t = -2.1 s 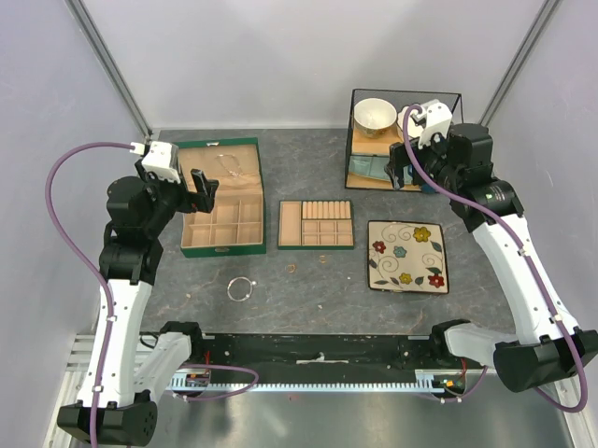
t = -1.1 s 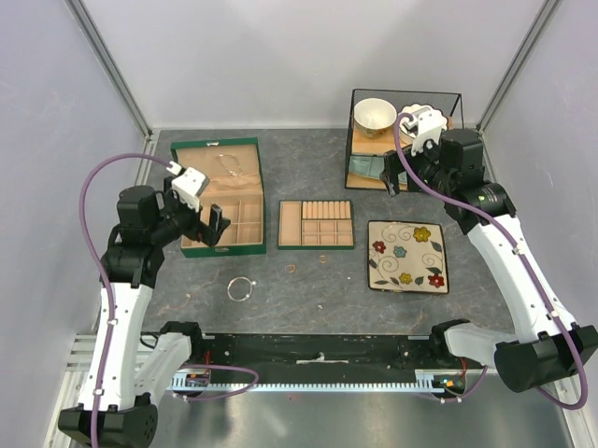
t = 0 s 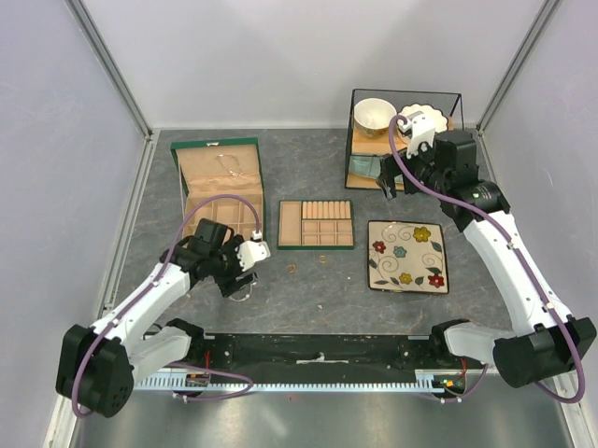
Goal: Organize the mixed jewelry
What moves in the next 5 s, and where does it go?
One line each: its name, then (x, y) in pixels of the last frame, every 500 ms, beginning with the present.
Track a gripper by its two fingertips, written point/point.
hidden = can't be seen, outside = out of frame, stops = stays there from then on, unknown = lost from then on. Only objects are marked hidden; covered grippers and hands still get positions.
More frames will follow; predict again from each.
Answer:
silver bangle bracelet: (240, 289) (240, 289) (240, 286) (244, 273) (248, 243) (247, 215) (239, 211) (230, 221) (226, 231) (225, 235) (224, 238)
robot's left gripper: (235, 263)/(243, 286) (238, 261)/(245, 281) (242, 267)/(245, 279) (241, 281)/(241, 281) (251, 223)/(251, 223) (241, 204)/(241, 204) (230, 199)/(230, 199) (225, 210)/(225, 210) (220, 222)/(220, 222) (218, 227)/(218, 227) (217, 229)/(217, 229)

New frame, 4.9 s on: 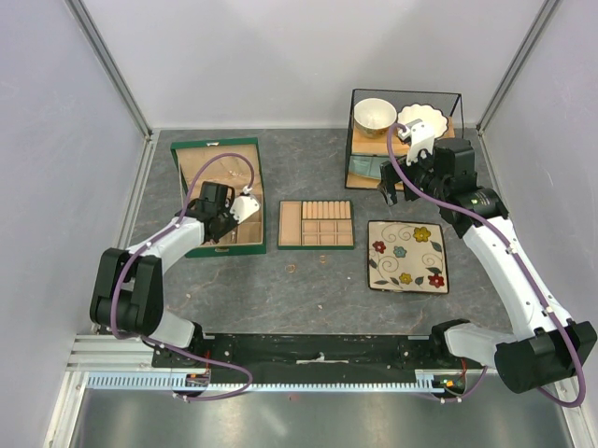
robot's left gripper: (217, 228)/(217, 228) (217, 230)/(217, 230) (215, 227)/(218, 232) (214, 222)/(219, 229) (209, 198)/(221, 211) (212, 219)/(227, 236) (190, 220)/(216, 234) (170, 211)/(200, 220) (171, 214)/(200, 223) stops
robot's right gripper: (379, 186)/(408, 172) (379, 186)/(408, 172) (379, 186)/(408, 172) (379, 187)/(408, 173) (379, 188)/(408, 173) (343, 214)/(364, 197) (302, 252)/(317, 234) (295, 268)/(305, 257) (291, 266)/(300, 256) stops

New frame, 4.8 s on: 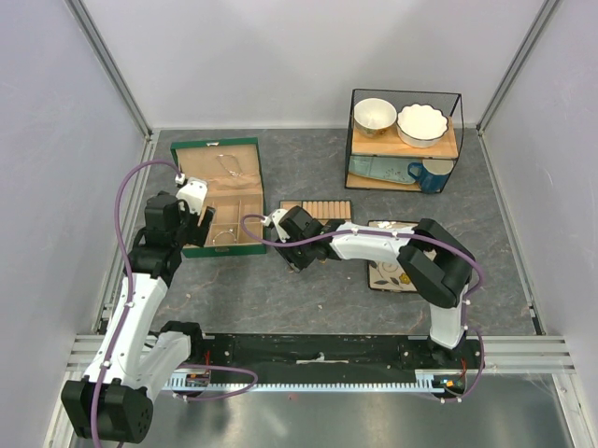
small gold ring: (292, 269) (292, 269) (292, 269) hidden hidden (281, 191) (278, 190) stops
robot's left gripper: (171, 215)/(200, 224) (172, 217)/(200, 226) (172, 218)/(200, 226) (183, 219)/(211, 229) (226, 212)/(247, 224) (245, 183)/(260, 190) (265, 187)/(275, 192) (266, 185)/(275, 190) stops
robot's right gripper: (291, 267)/(298, 260) (292, 266)/(297, 261) (293, 264)/(296, 260) (295, 261)/(295, 261) (289, 190)/(289, 190) (285, 184)/(285, 184) (280, 183)/(280, 183) (279, 183)/(279, 183) (277, 181)/(277, 181) stops

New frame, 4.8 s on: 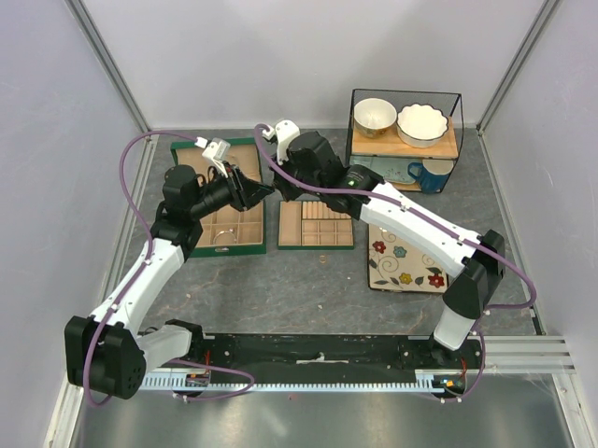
small gold ring: (276, 190) (275, 191) (273, 191) (271, 191) (274, 199) (275, 205) (274, 207) (274, 207) (273, 208) (273, 207) hidden
robot's left gripper: (269, 186)/(273, 187) (271, 189)/(272, 189) (271, 189)/(271, 189) (267, 189)/(267, 189) (271, 201)/(271, 201) (271, 205)/(271, 205) (271, 207)/(271, 207) (271, 208)/(271, 208) (271, 209)/(271, 209) (269, 206)/(271, 211) (252, 192)/(262, 199)
robot's right gripper: (274, 182)/(274, 182) (274, 183)/(274, 183) (275, 185)/(275, 185) (272, 190)/(281, 183) (282, 193)/(295, 178) (277, 212)/(284, 198) (274, 210)/(280, 199) (272, 212)/(275, 205) (273, 210)/(274, 208) (274, 208)/(274, 208) (294, 193)/(294, 193)

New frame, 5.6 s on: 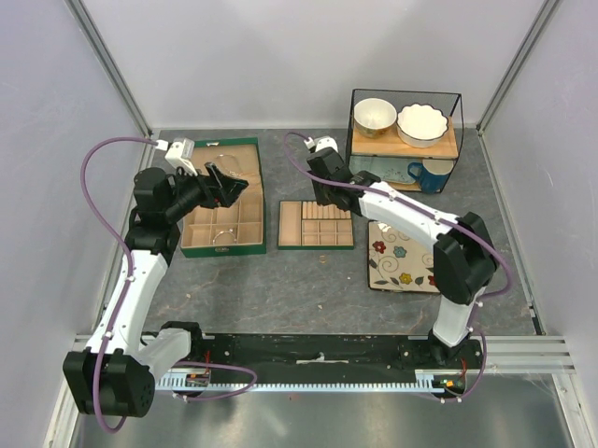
robot's right gripper: (323, 193)/(323, 193) (326, 197)/(326, 197) (327, 202)/(327, 202) (326, 205)/(326, 205) (327, 206)/(327, 206) (326, 206)/(326, 206) (324, 208)/(324, 208) (323, 210)/(323, 210) (321, 207)/(321, 207) (319, 207)/(322, 206) (317, 205)/(321, 204)

